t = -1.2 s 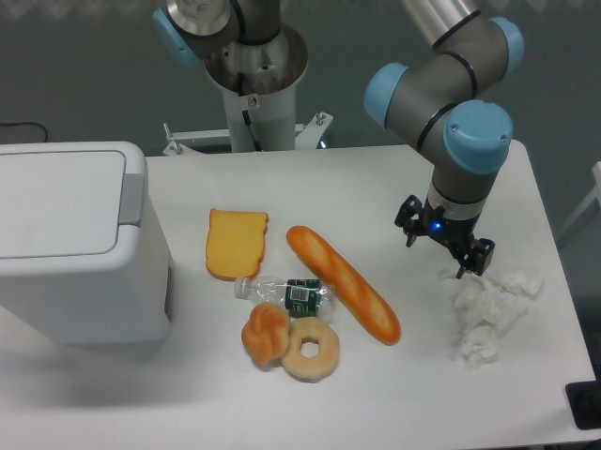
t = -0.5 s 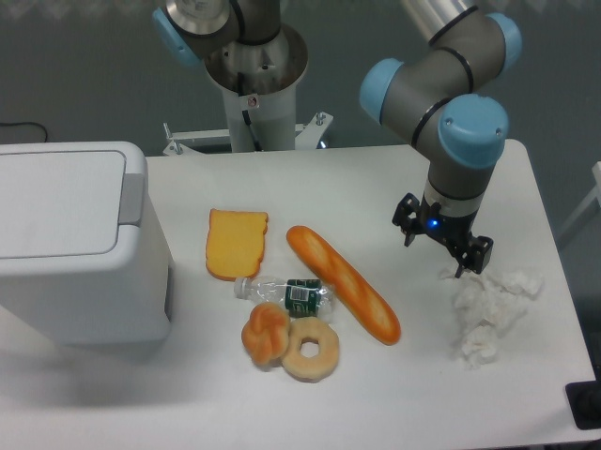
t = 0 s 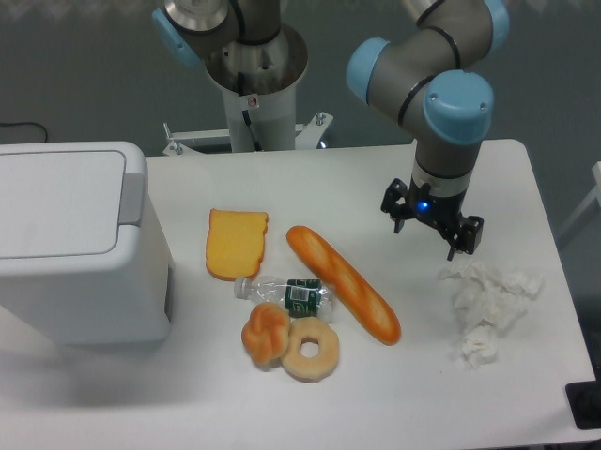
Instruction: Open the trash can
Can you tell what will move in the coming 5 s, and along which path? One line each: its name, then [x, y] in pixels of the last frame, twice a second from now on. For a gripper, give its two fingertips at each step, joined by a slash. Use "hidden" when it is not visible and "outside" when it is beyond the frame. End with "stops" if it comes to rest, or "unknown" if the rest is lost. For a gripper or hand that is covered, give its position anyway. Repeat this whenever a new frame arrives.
gripper: [446, 254]/[398, 229] [425, 249]/[377, 233] [349, 256]/[342, 255] [259, 251]/[257, 251] [206, 222]/[204, 221] [151, 204]/[149, 203] [144, 203]/[142, 202] [137, 203]/[135, 202] [139, 205]/[137, 204] [147, 204]/[128, 199] [241, 242]/[177, 232]

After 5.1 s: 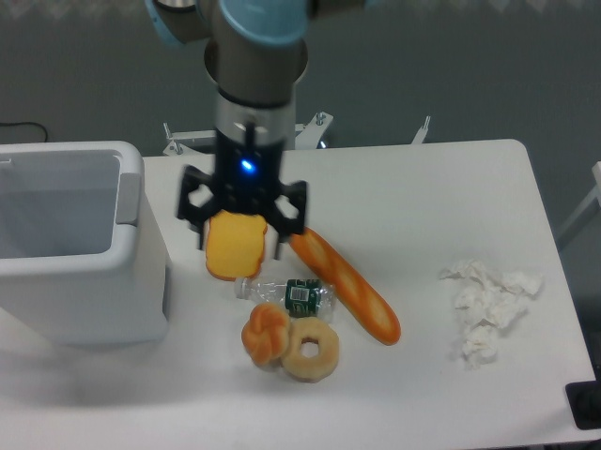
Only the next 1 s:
gripper: [269, 252]/[199, 244] [371, 273]/[308, 262] [439, 280]/[385, 260]

